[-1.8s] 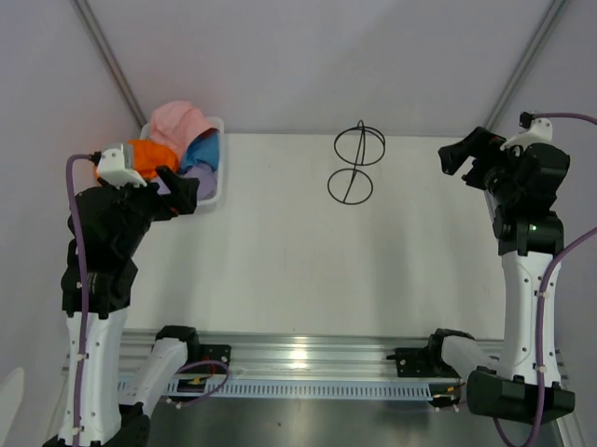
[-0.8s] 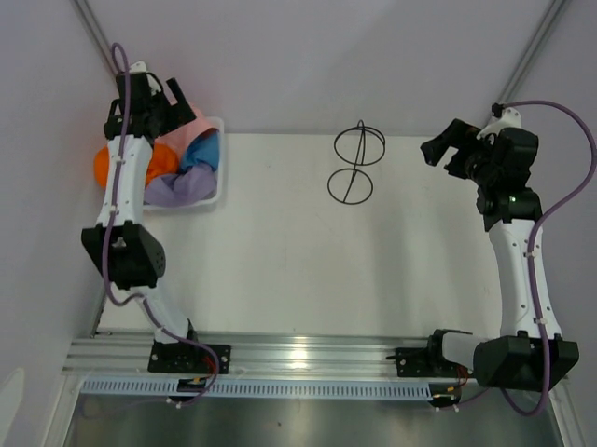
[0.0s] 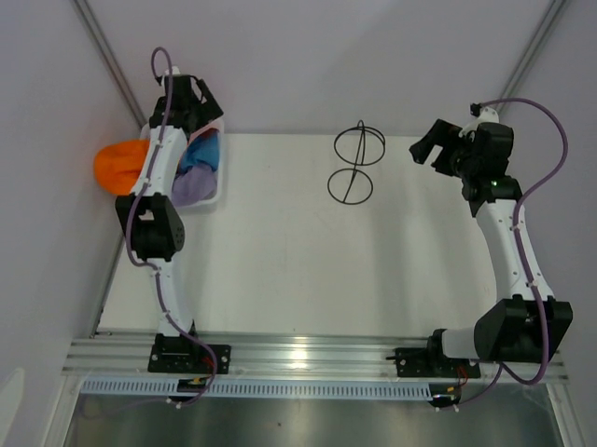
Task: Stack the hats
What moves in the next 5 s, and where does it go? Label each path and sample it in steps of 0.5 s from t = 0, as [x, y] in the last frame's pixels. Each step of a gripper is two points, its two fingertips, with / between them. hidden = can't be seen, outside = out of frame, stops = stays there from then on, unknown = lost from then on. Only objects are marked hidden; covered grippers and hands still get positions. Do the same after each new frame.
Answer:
pink bucket hat: [181, 129] [181, 129] [190, 122] [246, 104] [299, 92] [340, 66] [366, 77] [372, 119] [367, 132] [364, 139] [356, 151]
blue bucket hat: [199, 153] [199, 152] [200, 150] [204, 145] stops
robot's left gripper: [192, 128]/[217, 113] [196, 137]/[209, 132] [192, 116]/[192, 116] [196, 70]/[196, 70] [317, 90]/[317, 90] [341, 58]/[341, 58] [381, 73]/[381, 73] [377, 129]/[377, 129] [363, 129]/[363, 129] [361, 165]/[361, 165] [342, 173]/[364, 196]
robot's right gripper: [412, 148]/[440, 157] [410, 149]/[439, 158] [402, 150]/[431, 158] [393, 141]/[420, 148] [421, 140]/[441, 159] [425, 161]/[447, 177] [424, 166]/[448, 181] [424, 162]/[447, 178] [405, 155]/[416, 178] [406, 147]/[414, 172] [409, 147]/[419, 170]

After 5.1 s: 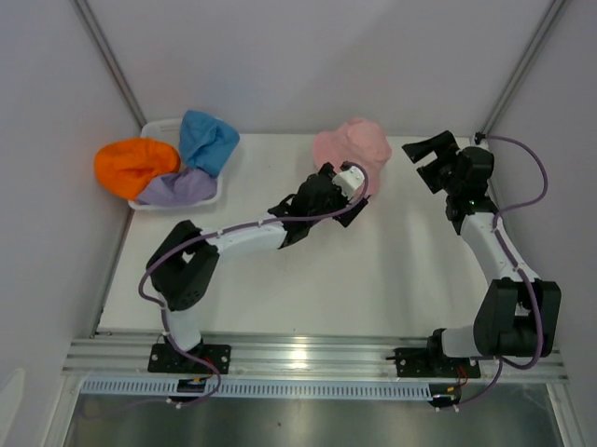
robot's left gripper: [336, 183]/[358, 205] [297, 154]/[324, 150] [323, 178]/[336, 159] [326, 166]/[337, 151] [320, 165]/[333, 152] [324, 153]/[324, 153] [318, 152]/[318, 152] [318, 162]/[318, 162] [324, 169]/[324, 169] [322, 177]/[322, 177] [308, 191]/[323, 178]
robot's right gripper: [405, 146]/[419, 168] [400, 147]/[419, 163] [398, 136]/[416, 150] [380, 125]/[400, 134] [368, 130]/[389, 138] [368, 132]/[390, 139] [375, 134]/[398, 142] [409, 143]/[422, 162] [389, 155]/[401, 175] [394, 153]/[407, 171] [393, 149]/[409, 165]

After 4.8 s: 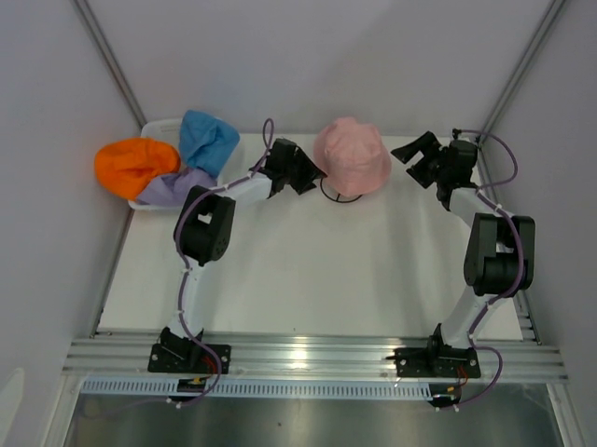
blue bucket hat: [207, 142] [207, 142] [207, 142] [207, 142] [207, 144] [209, 133] [247, 108] [319, 123] [345, 122] [352, 123] [356, 128]
robot's left gripper: [316, 186]/[325, 176] [282, 161]/[302, 148] [163, 145]/[197, 130] [173, 120]/[200, 109] [198, 135]/[218, 130] [201, 129]/[201, 129] [232, 74]/[232, 74] [316, 97]/[316, 97] [339, 94]/[339, 94] [357, 107]/[357, 107] [363, 110]/[363, 110]
robot's right gripper: [393, 152]/[408, 169] [405, 128]/[427, 139] [374, 138]/[400, 140] [324, 170]/[350, 167] [325, 176]/[353, 174] [327, 174]/[355, 172] [399, 143]/[425, 156] [446, 156]/[471, 173] [426, 158]/[447, 174] [404, 140]/[417, 157] [382, 139]/[386, 153]

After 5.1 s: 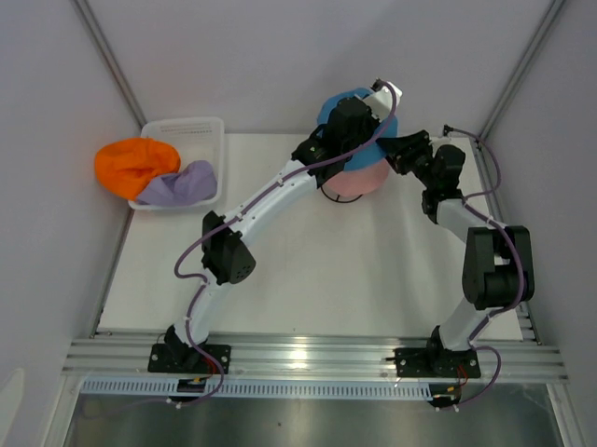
pink bucket hat: [351, 157] [351, 157] [352, 158] [352, 159] [352, 159] [352, 159] [352, 156] [343, 159] [337, 161] [332, 162] [331, 162]
blue bucket hat: [357, 129] [358, 135] [362, 140] [359, 146] [358, 146] [359, 145] [360, 144] [352, 144] [343, 151] [338, 159] [335, 160]
black wire hat stand: [348, 161] [348, 161] [349, 162] [349, 162] [349, 162] [349, 162] [351, 160] [344, 162] [338, 164] [333, 166] [332, 166]
robot's left gripper: [364, 113]/[364, 113] [352, 113]/[376, 130] [273, 123]/[303, 117] [307, 170]/[323, 154] [318, 159]/[329, 143] [321, 153]/[329, 141] [322, 146]/[322, 146] [311, 140]/[311, 140] [302, 166]/[302, 166] [304, 171]/[304, 171] [301, 173]/[301, 173]
robot's right gripper: [379, 139]/[381, 146] [383, 138]/[383, 138] [393, 145]/[393, 145] [387, 159]/[387, 159] [387, 159]/[387, 159] [387, 159]/[387, 159] [387, 161]/[387, 161] [381, 162]/[381, 162] [372, 165]/[372, 165] [364, 171]/[364, 171] [366, 169]/[376, 179]

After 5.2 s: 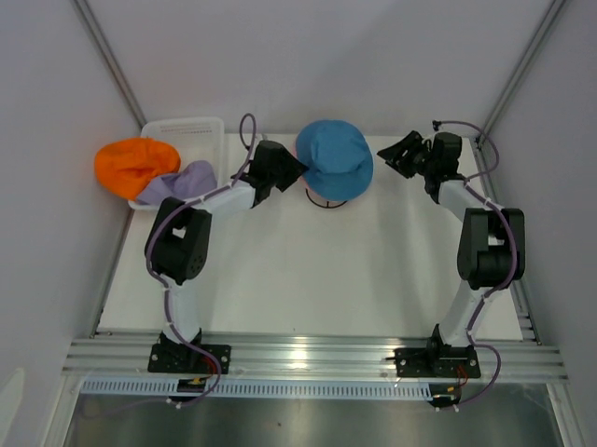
robot's left gripper: [295, 178]/[306, 168] [263, 132]/[279, 120] [292, 134]/[305, 127] [294, 138]/[307, 131] [301, 136]/[308, 131] [304, 132]/[304, 132] [299, 149]/[299, 149] [287, 157]/[300, 146] [212, 108]/[237, 93] [158, 173]/[188, 160] [178, 194]/[204, 185]
robot's right gripper: [378, 153]/[386, 161] [378, 131]/[388, 139] [371, 129]/[382, 135] [353, 132]/[365, 135] [350, 133]/[362, 136] [349, 135]/[362, 138] [350, 137]/[365, 142] [354, 137]/[374, 145] [367, 122]/[391, 122] [342, 155]/[366, 152] [344, 155]/[369, 153]

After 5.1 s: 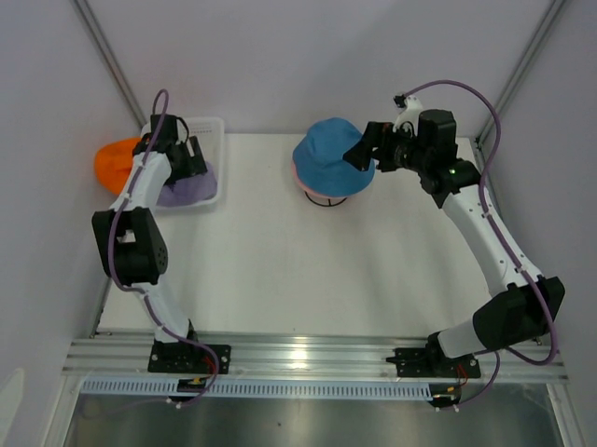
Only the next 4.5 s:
purple bucket hat: [177, 185] [179, 185] [185, 155] [228, 139] [281, 135] [307, 130] [319, 132] [329, 137] [332, 148] [331, 156]
robot's left gripper: [176, 182]/[202, 174] [187, 175]/[201, 171] [181, 143]/[181, 143] [218, 103]/[218, 103] [289, 89]/[289, 89] [309, 92]/[309, 92] [319, 94]/[319, 94] [320, 110]/[336, 112] [286, 129]/[318, 123] [274, 157]/[294, 140]
robot's right gripper: [344, 156]/[370, 154] [342, 158]/[367, 157] [333, 161]/[359, 160] [341, 124]/[359, 139] [334, 114]/[348, 131] [340, 112]/[349, 126] [337, 112]/[337, 112] [362, 109]/[362, 109] [361, 144]/[361, 144] [363, 161]/[363, 161]

